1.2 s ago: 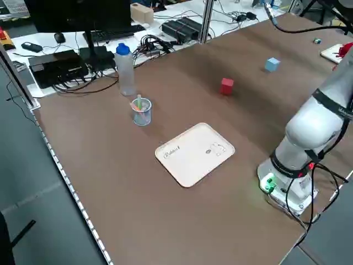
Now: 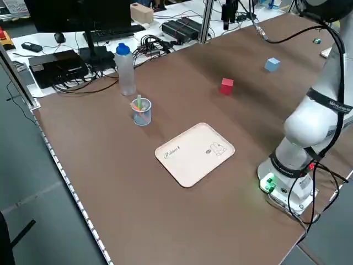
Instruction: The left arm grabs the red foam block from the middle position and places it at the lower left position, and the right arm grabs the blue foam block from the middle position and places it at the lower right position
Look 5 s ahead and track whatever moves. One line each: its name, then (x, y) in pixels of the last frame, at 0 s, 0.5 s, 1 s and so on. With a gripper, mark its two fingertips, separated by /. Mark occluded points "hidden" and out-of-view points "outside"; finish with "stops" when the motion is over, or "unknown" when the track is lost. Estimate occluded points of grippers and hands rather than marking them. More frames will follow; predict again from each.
red foam block: (227, 86) (227, 86) (227, 86) (227, 86) (224, 85) (219, 81) (213, 77) (196, 95) (171, 128) (170, 140) (174, 147)
blue foam block: (272, 65) (272, 65) (272, 65) (272, 65) (272, 65) (272, 65) (272, 65) (276, 51) (284, 29) (297, 22) (311, 18)
left gripper: (226, 29)/(232, 23) (227, 52)/(231, 44) (228, 71)/(231, 63) (227, 81)/(229, 75) (224, 86)/(226, 80) (218, 83)/(220, 77) (212, 81)/(215, 73) (197, 100)/(196, 91) (174, 133)/(169, 124) (173, 142)/(167, 133) (178, 145)/(172, 135)
right gripper: outside outside outside outside (270, 54)/(280, 52) (270, 59)/(279, 56) (270, 64)/(277, 60) (274, 52)/(281, 48) (282, 30)/(288, 26) (295, 22)/(301, 18) (309, 18)/(316, 14)

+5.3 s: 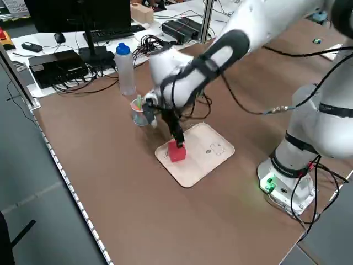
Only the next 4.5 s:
blue foam block: (320, 16) (330, 28) (334, 38) (337, 47) (338, 50) stops
left gripper: (180, 147)/(174, 136) (177, 82)/(177, 72) (183, 46)/(184, 38) (191, 16)/(194, 11) (194, 5)/(197, 1) stops
right gripper: (318, 15)/(324, 12) (327, 29)/(334, 26) (331, 38)/(339, 35) (334, 46)/(341, 43) outside outside outside outside outside outside

